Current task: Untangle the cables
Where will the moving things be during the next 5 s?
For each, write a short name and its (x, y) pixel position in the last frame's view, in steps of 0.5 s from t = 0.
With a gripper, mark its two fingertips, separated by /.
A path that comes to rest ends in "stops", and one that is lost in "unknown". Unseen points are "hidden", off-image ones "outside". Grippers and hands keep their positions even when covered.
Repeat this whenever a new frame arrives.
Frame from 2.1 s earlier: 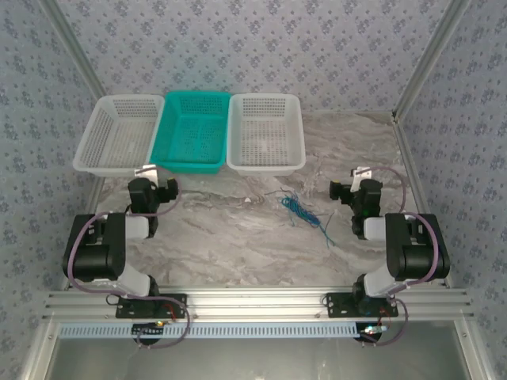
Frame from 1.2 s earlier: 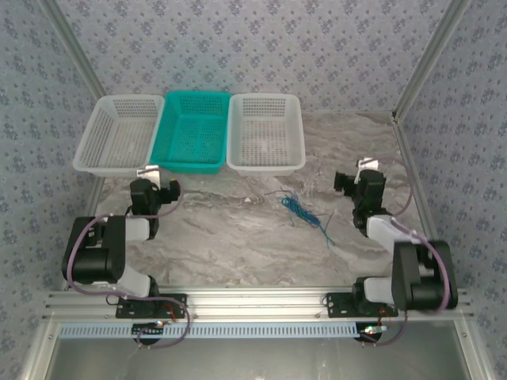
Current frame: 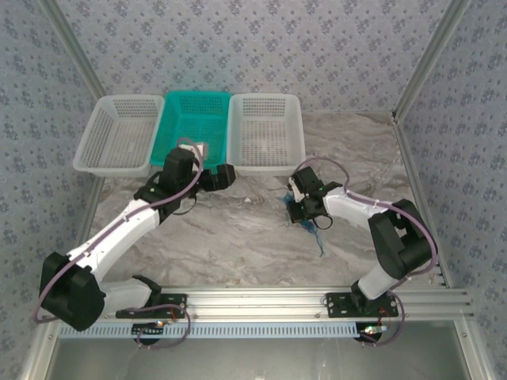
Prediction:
purple cable: (296, 207) (276, 196) (272, 189) (268, 186) (264, 192) (259, 190) (260, 207) (259, 196) (265, 184) (271, 180) (277, 178)
purple cable: (300, 214) (277, 201) (274, 194) (271, 193) (266, 201) (258, 196) (258, 216) (258, 204) (263, 196) (265, 192) (266, 190)
purple cable: (302, 216) (279, 203) (275, 196) (272, 195) (267, 203) (258, 198) (257, 217) (257, 206) (263, 198) stops
blue cable: (299, 211) (275, 197) (271, 190) (268, 189) (265, 198) (258, 195) (259, 214) (259, 201) (264, 191) (267, 186) (270, 182)
green cable: (304, 220) (281, 207) (276, 200) (273, 200) (267, 209) (256, 205) (253, 221) (254, 210) (261, 203) (264, 201) (265, 201)
robot's left gripper: (207, 174)/(232, 171) (227, 174)/(244, 166) (245, 174)/(256, 162) (251, 160)/(251, 160) (257, 160)/(257, 160) (262, 158)/(262, 158) (267, 162)/(267, 162) (263, 160)/(267, 160) (239, 181)/(251, 182) (264, 189)/(264, 189) (267, 187)/(267, 187)
robot's right gripper: (295, 214)/(295, 214) (277, 206)/(277, 206) (271, 194)/(271, 194) (268, 194)/(268, 194) (265, 216)/(267, 215) (271, 215)/(286, 210) (260, 186)/(272, 176) (261, 173)/(261, 173) (266, 164)/(267, 163) (266, 161)/(266, 160) (317, 162)/(317, 162)

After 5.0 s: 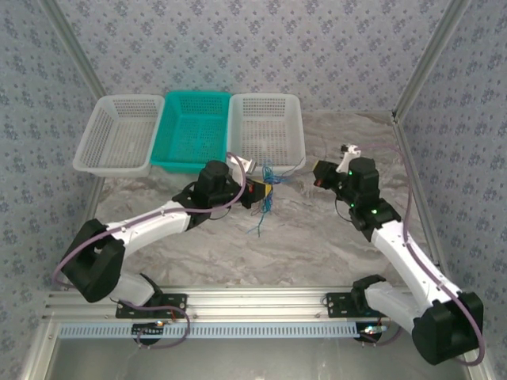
purple cable: (277, 178) (315, 187) (321, 196) (325, 205) (304, 196) (293, 188) (287, 173) (297, 166) (318, 168) (303, 176) (289, 184)
purple cable: (266, 190) (278, 197) (275, 202) (270, 212) (268, 213) (266, 214) (262, 210) (255, 206) (246, 203) (238, 202) (229, 201)
purple cable: (265, 196) (273, 198) (266, 202) (258, 212) (255, 217) (253, 218) (252, 220) (247, 220) (238, 218) (227, 219) (216, 220)
blue cable: (270, 182) (283, 196) (278, 202) (280, 211) (282, 215) (282, 214) (279, 199) (270, 189) (261, 188) (254, 187) (247, 186)
green cable: (265, 201) (266, 201) (255, 201) (258, 211) (263, 217) (263, 218) (260, 213) (253, 207) (244, 202) (235, 201) (226, 199)
robot's left gripper: (267, 187)/(267, 187) (248, 191)/(248, 191) (216, 194)/(217, 194) (202, 207)/(202, 207) (210, 213)/(224, 211) (260, 194)/(277, 202) (274, 199)/(284, 204) (263, 199)/(264, 199) (250, 196)/(252, 196) (230, 200)/(231, 200) (227, 193)/(228, 194)
robot's right gripper: (318, 162)/(318, 162) (377, 172)/(377, 172) (394, 188)/(394, 188) (400, 197)/(400, 197) (340, 161)/(340, 161) (298, 147)/(298, 147) (301, 121)/(302, 121) (362, 121)/(362, 121) (393, 147)/(393, 147) (344, 168)/(344, 168) (315, 181)/(340, 187)

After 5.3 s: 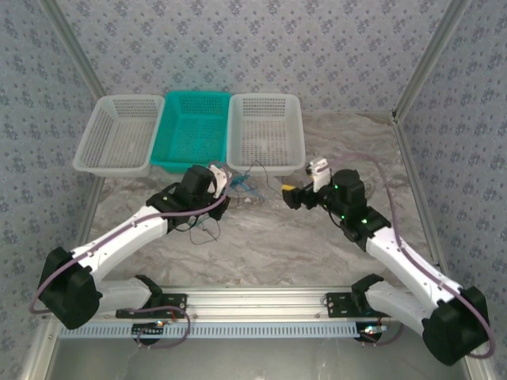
purple cable: (280, 188) (278, 191) (275, 193) (272, 195) (285, 198) (381, 198) (327, 185) (292, 174) (275, 181) (268, 176) (300, 171)
purple cable: (224, 200) (226, 199) (227, 199) (229, 198) (242, 195) (384, 195) (335, 181) (291, 176) (274, 186) (263, 186) (289, 180)
purple cable: (209, 220) (211, 218) (213, 216) (215, 214) (221, 206) (380, 196) (335, 181) (290, 179) (272, 191) (264, 204) (290, 205)
blue cable: (242, 186) (245, 184) (248, 182) (250, 180) (260, 184) (393, 191) (333, 177) (294, 171) (278, 177) (263, 173) (280, 166)
green cable: (221, 199) (223, 196) (226, 192) (228, 189) (238, 187) (385, 192) (337, 178) (293, 175) (279, 190) (268, 194) (290, 183)
robot's left gripper: (225, 199)/(227, 199) (230, 204)/(232, 205) (222, 189)/(224, 190) (230, 184)/(232, 185) (235, 187)/(236, 188) (184, 188)/(186, 189) (204, 190)/(211, 191) (218, 173)/(232, 181) (259, 178)/(272, 189) (267, 176)/(267, 176) (238, 166)/(238, 166)
robot's right gripper: (284, 186)/(307, 172) (265, 181)/(278, 160) (266, 160)/(266, 160) (282, 169)/(282, 169) (302, 176)/(303, 177) (372, 173)/(372, 174) (339, 147)/(339, 147) (294, 142)/(294, 142) (269, 159)/(269, 158) (266, 161)/(266, 161) (308, 161)/(308, 161)

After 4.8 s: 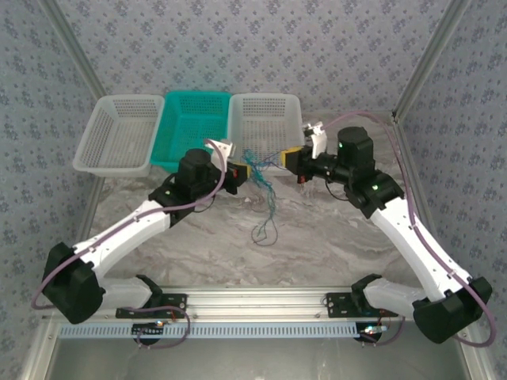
purple cable: (269, 168) (335, 175) (325, 184) (279, 194) (256, 215) (255, 223) (255, 222) (281, 205) (300, 194) (293, 201) (284, 203)
purple cable: (261, 182) (321, 178) (317, 187) (273, 200) (250, 219) (249, 227) (250, 227) (248, 211) (244, 202) (246, 204) (250, 206)
purple cable: (265, 212) (319, 196) (316, 205) (269, 212) (251, 229) (251, 236) (253, 237) (242, 219) (234, 210) (235, 213) (235, 215)
blue cable: (256, 166) (309, 165) (295, 170) (272, 179) (249, 207) (246, 222) (251, 224) (266, 207) (268, 194) (266, 196) (271, 198)
green cable: (263, 192) (321, 172) (322, 182) (279, 196) (252, 223) (252, 237) (256, 235) (237, 225) (227, 225) (229, 231) (230, 231)
robot's left gripper: (248, 168)/(248, 168) (203, 173)/(203, 173) (209, 177)/(210, 177) (230, 192)/(241, 196) (219, 183)/(234, 182) (222, 208)/(243, 198) (238, 212)/(238, 212) (204, 197)/(204, 197) (188, 202)/(193, 200) (218, 192)/(236, 193) (251, 194)/(269, 201)
robot's right gripper: (282, 154)/(282, 154) (361, 155)/(361, 155) (321, 157)/(321, 157) (278, 168)/(278, 168) (253, 193)/(253, 192) (247, 205)/(247, 205) (250, 202)/(250, 202) (320, 179)/(320, 179) (330, 181)/(330, 181) (291, 172)/(292, 172) (281, 176)/(281, 176)

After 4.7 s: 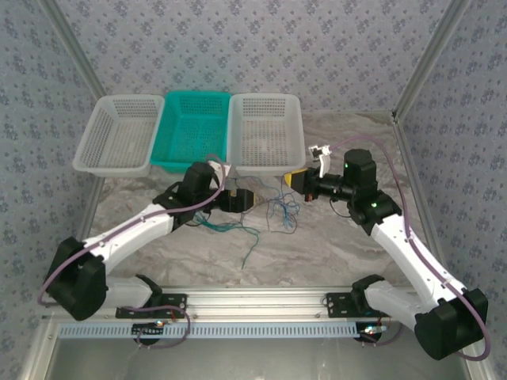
purple cable: (285, 206) (283, 201) (280, 196) (300, 188) (334, 191) (374, 204) (337, 150) (264, 113) (265, 133) stops
purple cable: (250, 206) (250, 206) (250, 206) (246, 202) (236, 202) (220, 207) stops
blue cable: (271, 199) (270, 197) (269, 195) (265, 194) (254, 195) (235, 199) stops
robot's left gripper: (233, 194)/(253, 197) (256, 190)/(272, 198) (273, 192)/(274, 193) (257, 191)/(257, 191) (206, 186)/(206, 186) (172, 200)/(173, 200) (188, 194)/(189, 193) (201, 181)/(202, 181) (224, 187)/(224, 187) (259, 186)/(276, 191) (174, 170)/(194, 165)
robot's right gripper: (286, 177)/(286, 176) (278, 177)/(278, 177) (278, 175)/(278, 175) (331, 159)/(332, 159) (368, 178)/(369, 179) (388, 185)/(388, 186) (342, 116)/(342, 116) (284, 64)/(284, 64) (270, 113)/(291, 116) (305, 119)/(328, 120) (298, 140)/(320, 138)

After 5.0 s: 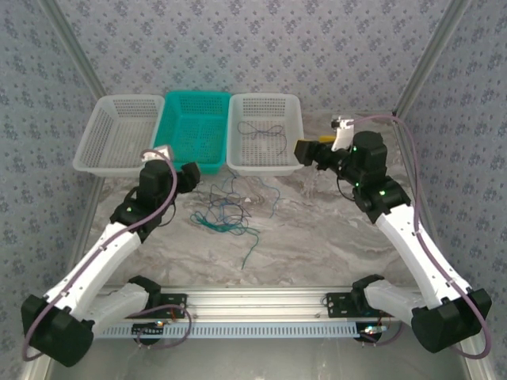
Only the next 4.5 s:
purple cable: (221, 207) (221, 207) (219, 207) (221, 195) (211, 176) (194, 152) (177, 128) (184, 117) (209, 113) (229, 111)
purple cable: (234, 216) (234, 216) (234, 216) (232, 216) (233, 215) (237, 215) (240, 215) (245, 215) (251, 214) (255, 214)
blue cable: (235, 199) (235, 199) (235, 199) (235, 201) (237, 200) (241, 199) (244, 198) (250, 201) (258, 206) (265, 210)
green cable: (230, 231) (230, 231) (230, 231) (230, 232) (236, 231) (246, 230) (257, 229) (265, 228) (272, 229) (277, 229)
robot's left gripper: (174, 171)/(193, 166) (190, 194)/(204, 187) (198, 195)/(198, 195) (212, 163)/(213, 163) (206, 134)/(206, 134) (157, 84)/(157, 84) (119, 22)/(119, 22) outside outside (220, 17)/(220, 17)
robot's right gripper: (297, 141)/(319, 139) (269, 173)/(288, 171) (261, 175)/(280, 172) (232, 197)/(251, 182) (215, 194)/(221, 189) (238, 219)/(241, 217) (255, 222)/(259, 220) (267, 227)/(269, 226) (257, 203)/(279, 185) (234, 150)/(255, 134)

